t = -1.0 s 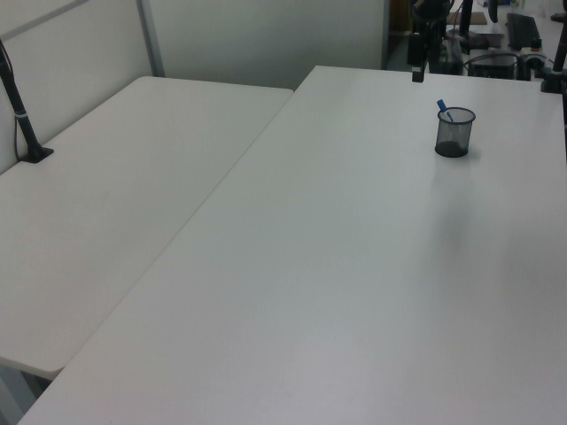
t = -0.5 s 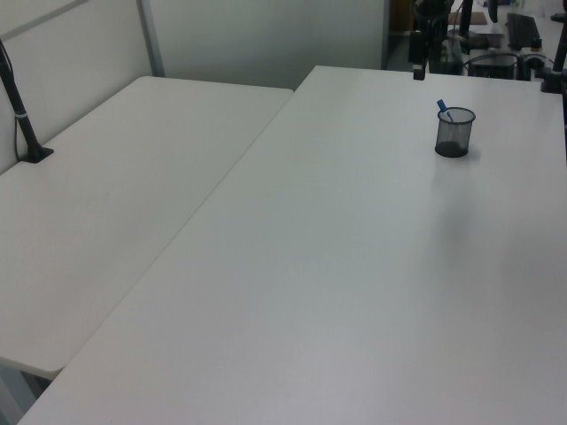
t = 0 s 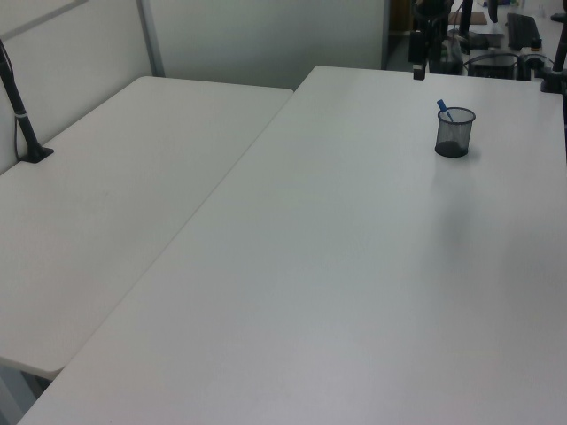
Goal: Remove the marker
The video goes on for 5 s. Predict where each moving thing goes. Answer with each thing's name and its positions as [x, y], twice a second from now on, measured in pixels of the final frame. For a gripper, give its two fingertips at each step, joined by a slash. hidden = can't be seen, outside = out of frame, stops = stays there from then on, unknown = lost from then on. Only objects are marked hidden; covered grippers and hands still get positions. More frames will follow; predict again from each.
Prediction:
blue-capped white marker: [452, 125] [452, 125] [452, 125] [452, 125] [452, 125] [452, 125] [452, 125] [452, 125] [452, 126] [451, 123] [447, 102]
gripper: [434, 61]/[419, 79] [434, 60]/[419, 78] [438, 54]/[422, 71] [453, 45]/[435, 61] [451, 59]/[434, 75] [453, 64]/[434, 78] [448, 84]/[434, 96] [444, 101]/[434, 110] [441, 107]/[436, 111] [439, 105]/[436, 107] [437, 72]/[434, 75]

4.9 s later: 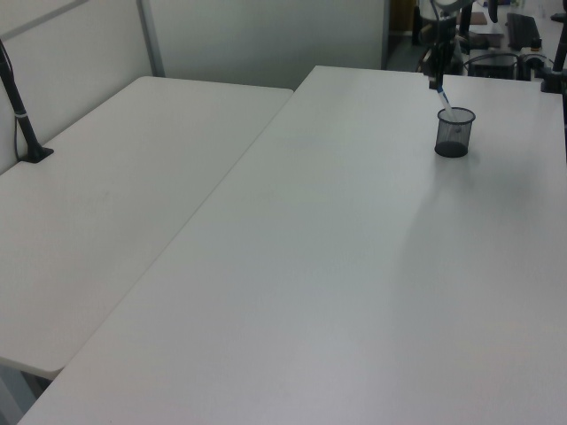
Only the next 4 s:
blue-capped white marker: [448, 106] [445, 91] [433, 109] [416, 155] [402, 184] [387, 205] [374, 233] [366, 254] [362, 267]
gripper: [437, 85]/[434, 87] [436, 47]/[432, 49] [419, 84]/[417, 87] [400, 141]/[399, 144] [385, 161]/[383, 165] [381, 164]/[375, 175] [381, 151]/[372, 164] [399, 108]/[385, 125] [408, 93]/[394, 109]

